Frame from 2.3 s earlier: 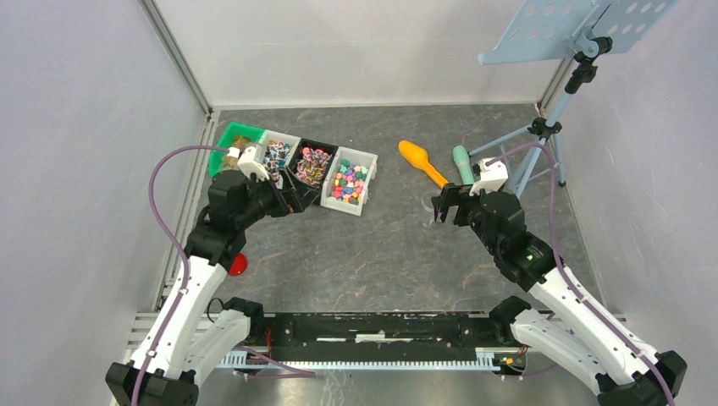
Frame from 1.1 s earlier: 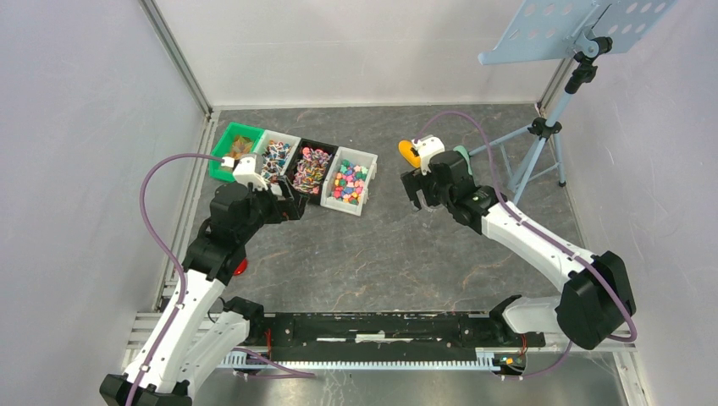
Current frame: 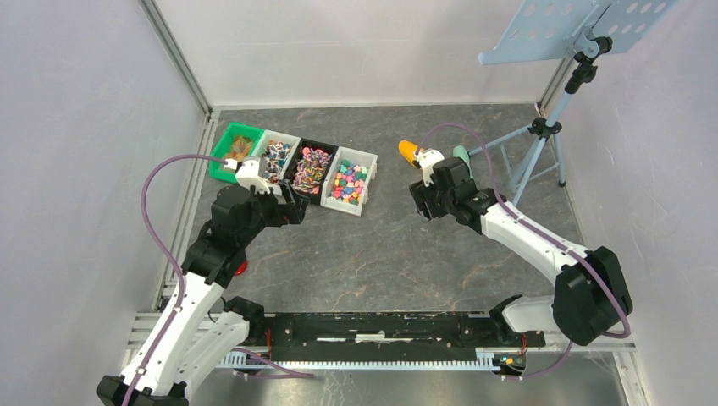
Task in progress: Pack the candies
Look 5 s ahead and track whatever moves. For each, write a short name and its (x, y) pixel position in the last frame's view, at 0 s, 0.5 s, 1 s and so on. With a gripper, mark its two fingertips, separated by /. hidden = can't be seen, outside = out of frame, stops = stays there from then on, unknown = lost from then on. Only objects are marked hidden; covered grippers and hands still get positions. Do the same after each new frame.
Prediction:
orange plastic scoop: (422, 163) (422, 163) (422, 163) (422, 163) hidden (422, 163) (422, 163) (422, 163) (425, 168) (425, 183) (419, 197)
clear plastic jar: (431, 209) (407, 227) (371, 246) (358, 253) stops
robot's left gripper: (278, 198)/(306, 198) (264, 200)/(294, 199) (242, 200)/(273, 195) (242, 200)/(274, 196) (248, 200)/(280, 197) (249, 201)/(281, 199) (249, 201)/(281, 199) (249, 201)/(281, 198) (250, 201)/(282, 198) (264, 202)/(295, 204) (291, 203)/(317, 213)
robot's right gripper: (420, 209)/(439, 199) (395, 231)/(411, 217) (354, 250)/(368, 233) (339, 238)/(361, 213) (389, 173)/(414, 157) (409, 150)/(431, 136) (411, 150)/(432, 136) (408, 162)/(428, 148) (413, 165)/(428, 155) (415, 176)/(431, 168) (406, 191)/(420, 184)

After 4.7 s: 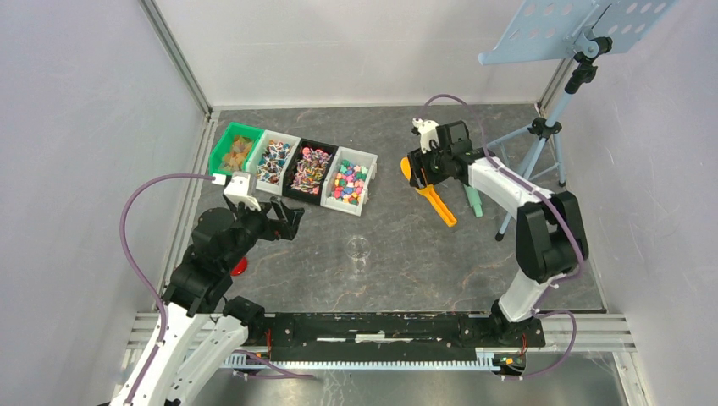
orange plastic scoop: (425, 188) (412, 198) (385, 195) (359, 191) (358, 180) (358, 187) (351, 193) (344, 198) (347, 204) (350, 210) (351, 213)
robot's left gripper: (273, 203)/(302, 207) (307, 204)/(329, 217) (330, 198)/(345, 206) (339, 201)/(353, 206) (352, 206)/(360, 207) (351, 210)/(354, 211) (325, 211)/(330, 214) (322, 219)/(328, 223) (325, 221)/(330, 227) stops
robot's right gripper: (414, 182)/(429, 175) (400, 189)/(412, 183) (381, 188)/(379, 186) (359, 173)/(356, 176) (359, 164)/(356, 167) (367, 171)/(363, 172) (373, 167)/(381, 166) (379, 167)/(390, 164) (378, 177)/(386, 175) (379, 186)/(384, 186) (380, 199)/(380, 199)

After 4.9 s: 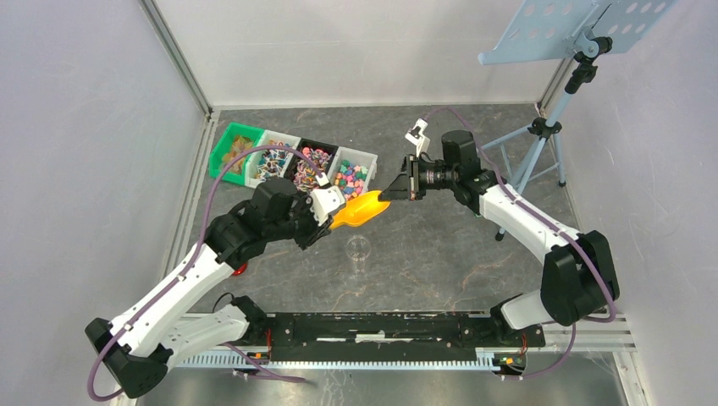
orange plastic scoop: (351, 214) (348, 210) (350, 208) (352, 207) (353, 207) (353, 207) (354, 207) (355, 208) (356, 209) (338, 193) (308, 179)
robot's left gripper: (326, 222)/(330, 229) (307, 202)/(326, 234) (307, 196)/(327, 230) (316, 191)/(332, 221) (329, 193)/(340, 214) (333, 197)/(342, 217) (337, 199)/(343, 213) (338, 199)/(344, 213) (341, 203)/(344, 211) (322, 188)/(328, 195) (290, 177)/(298, 180)
robot's right gripper: (380, 198)/(380, 197) (378, 195)/(378, 195) (381, 192)/(381, 193) (383, 197)/(382, 197) (384, 200)/(383, 200) (384, 201)/(383, 201) (384, 202)/(383, 202) (384, 202)/(383, 202) (384, 202)/(382, 204) (390, 192)/(387, 198) (394, 194)/(410, 186)

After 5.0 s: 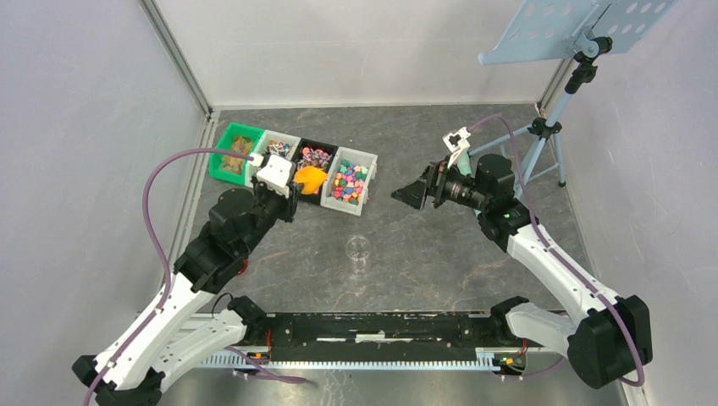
orange plastic scoop: (305, 178) (301, 179) (288, 177) (288, 175) (294, 176) stops
robot's left gripper: (294, 178)/(301, 182) (285, 172)/(292, 174) (276, 168)/(284, 169) (281, 166)/(288, 167) (287, 167)/(294, 169) stops
robot's right gripper: (393, 192)/(408, 185) (401, 206)/(419, 192) (403, 209)/(421, 194) (403, 208)/(421, 193) (404, 207)/(422, 192) (406, 208)/(424, 193) (405, 208)/(423, 194) (400, 195)/(418, 192) (360, 154)/(378, 155) (367, 154)/(385, 157) (368, 164)/(371, 165)

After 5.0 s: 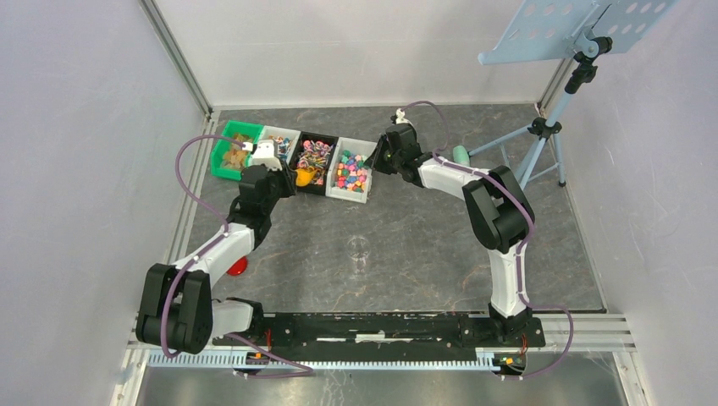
green bin of gummies: (237, 150) (237, 151) (237, 155) (236, 155) (234, 159) (234, 161) (232, 165) stops
white bin of lollipops: (276, 157) (276, 158) (276, 160) (276, 162) (274, 164) (273, 166) (271, 169) stops
robot's left gripper: (287, 172)/(294, 172) (297, 176)/(304, 175) (297, 179)/(304, 177) (297, 182)/(303, 180) (297, 183)/(303, 182) (298, 183)/(304, 182) (295, 186)/(301, 185) stops

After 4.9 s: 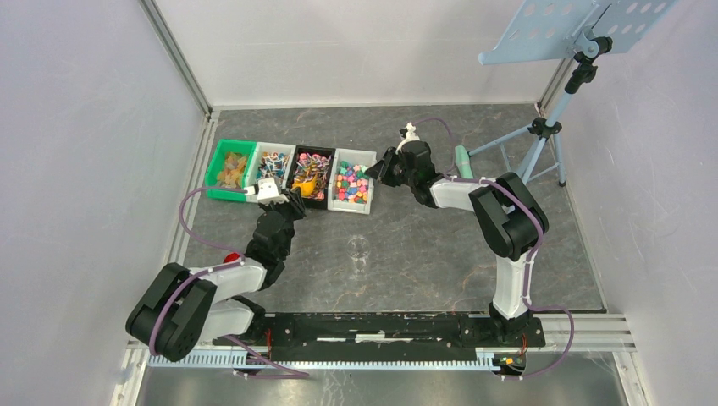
orange plastic scoop: (302, 191) (300, 190) (299, 190) (296, 188) (294, 184) (298, 180) (315, 181) (320, 179) (318, 183) (318, 196) (323, 210)
robot's left gripper: (290, 187)/(297, 186) (290, 188)/(296, 187) (288, 187)/(295, 186) (285, 188)/(292, 187) (280, 184)/(287, 183) (285, 184)/(291, 184) (297, 186)/(304, 189) (305, 185)/(312, 190) (289, 184)/(297, 189) (291, 202)/(298, 208) (300, 220)/(305, 227)
robot's right gripper: (369, 173)/(372, 173) (370, 172)/(372, 173) (370, 172)/(372, 173) (370, 172)/(372, 173) (369, 172)/(374, 173) (371, 166)/(389, 171) (358, 152)/(368, 156) (346, 155)/(353, 159) (361, 136)/(368, 137) (368, 157)/(379, 156) (375, 175)/(388, 171)

